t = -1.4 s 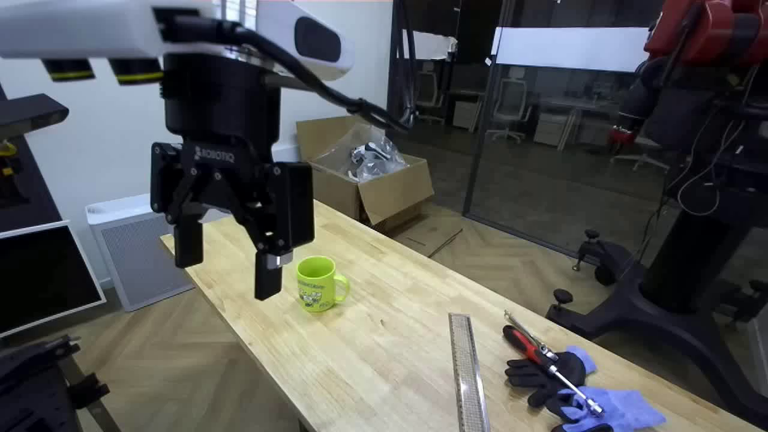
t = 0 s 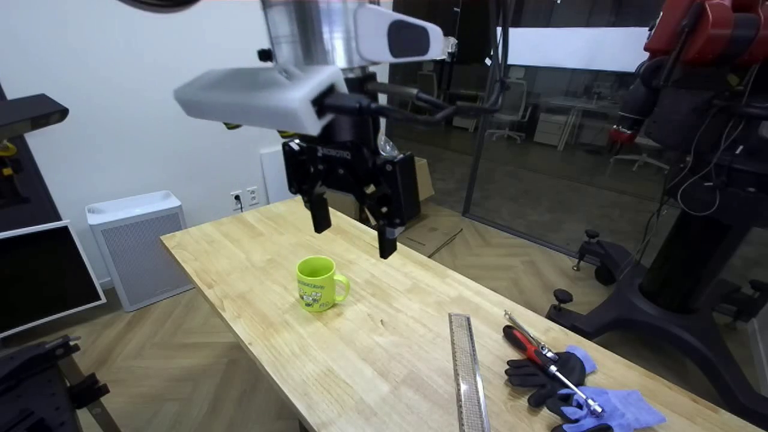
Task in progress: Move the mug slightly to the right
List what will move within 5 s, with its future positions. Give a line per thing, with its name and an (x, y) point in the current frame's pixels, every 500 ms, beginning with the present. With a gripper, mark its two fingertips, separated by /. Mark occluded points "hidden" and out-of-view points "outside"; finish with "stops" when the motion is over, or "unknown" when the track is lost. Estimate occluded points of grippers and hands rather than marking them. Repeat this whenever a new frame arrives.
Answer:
gripper: (387, 253)/(326, 231) (415, 274)/(365, 253) (409, 267)/(367, 252) (394, 258)/(350, 253) (365, 243)/(325, 244) (362, 247)/(322, 249) (356, 253)/(317, 257) (356, 261)/(318, 266) (348, 277)/(325, 281) (337, 275)/(332, 276) (335, 273)/(331, 274)

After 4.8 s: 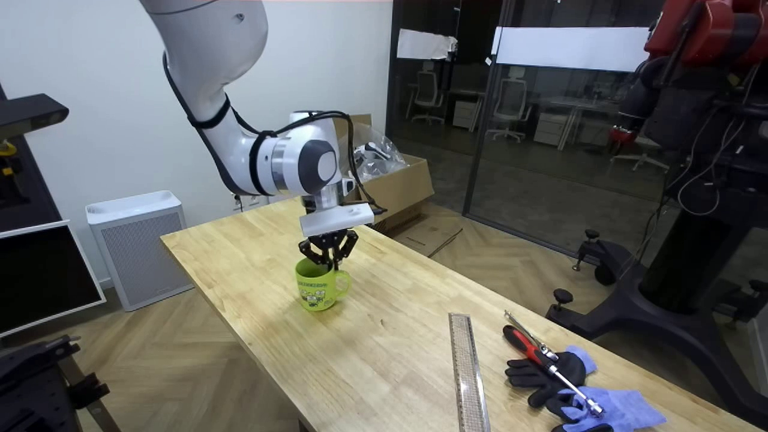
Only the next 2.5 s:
green mug: (318, 284) (320, 285) (325, 292) (336, 300) (347, 309) (354, 314)
gripper: (335, 273)/(331, 274) (335, 273)/(331, 274) (344, 286)/(340, 285) (356, 303)/(352, 301) (373, 316)/(369, 313) (375, 319)/(365, 312)

